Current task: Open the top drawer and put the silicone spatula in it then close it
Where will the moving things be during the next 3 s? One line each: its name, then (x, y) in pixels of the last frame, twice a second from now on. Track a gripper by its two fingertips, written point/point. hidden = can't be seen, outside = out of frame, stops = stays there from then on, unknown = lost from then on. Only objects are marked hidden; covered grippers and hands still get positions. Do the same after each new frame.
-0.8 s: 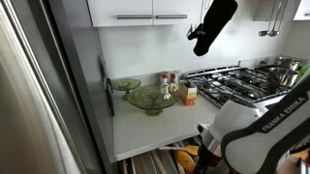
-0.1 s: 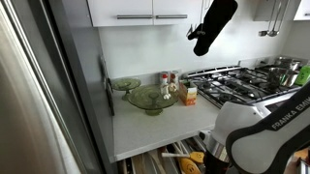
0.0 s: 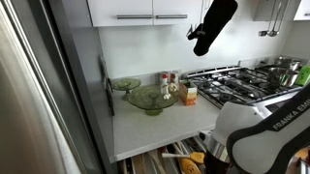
yellow silicone spatula with white handle: (187, 157) (189, 160) (190, 160) (185, 151) (179, 142) hidden hidden
dark gray utensil drawer with metal handle: (167, 166) (168, 168) (169, 169) (166, 164) (163, 159) (168, 155) (170, 152)
gripper: outside outside outside outside (195, 158)/outside (194, 144)/(187, 160) (203, 146)/(195, 162)

